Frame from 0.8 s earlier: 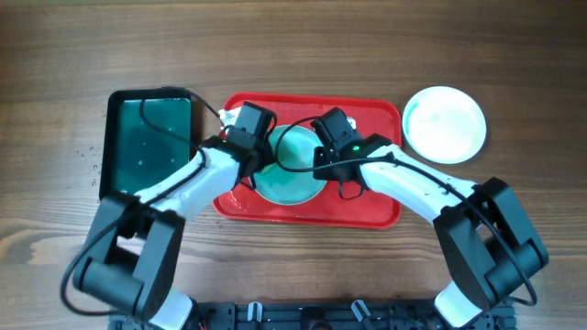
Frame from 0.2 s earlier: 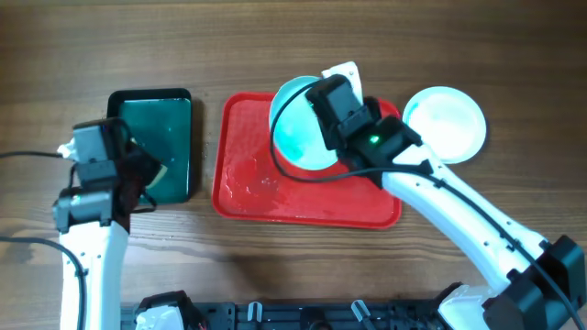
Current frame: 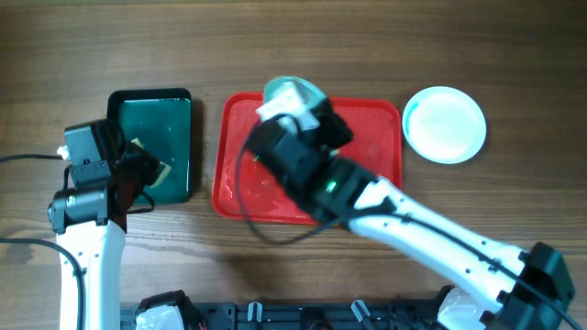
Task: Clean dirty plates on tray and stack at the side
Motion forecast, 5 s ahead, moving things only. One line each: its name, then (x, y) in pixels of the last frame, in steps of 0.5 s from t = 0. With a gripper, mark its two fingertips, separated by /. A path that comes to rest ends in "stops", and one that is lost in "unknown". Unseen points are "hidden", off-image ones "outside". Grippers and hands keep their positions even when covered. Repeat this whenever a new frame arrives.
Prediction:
light teal plate: (297, 118) (293, 131) (447, 105) (446, 117) (445, 124) stops
green and yellow sponge: (150, 162) (150, 162) (150, 162) (150, 157) (149, 153) (145, 151) stops
robot's left gripper: (141, 164)/(141, 164) (142, 164)/(142, 164) (142, 164)/(143, 164) (145, 152)/(145, 151) (126, 154)/(144, 125) (155, 202)/(183, 170) stops
robot's right gripper: (322, 96)/(322, 96) (307, 108)/(307, 107) (492, 124)/(492, 124) (433, 125)/(451, 141) (369, 140)/(406, 148) (425, 188)/(474, 198) (425, 188)/(474, 198) (425, 188)/(474, 198) (425, 188)/(474, 198) (444, 183)/(496, 187) (411, 168)/(456, 161)

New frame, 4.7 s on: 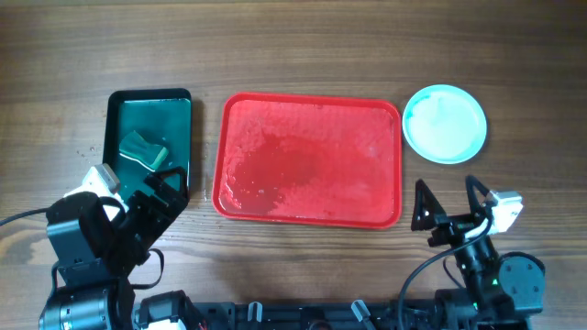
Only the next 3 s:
robot's left gripper: (155, 203)/(183, 171) (155, 203)/(183, 171) (155, 203)/(183, 171) (164, 207)/(206, 193) (148, 170)/(196, 167) (151, 176)/(200, 174) (151, 175)/(201, 175)

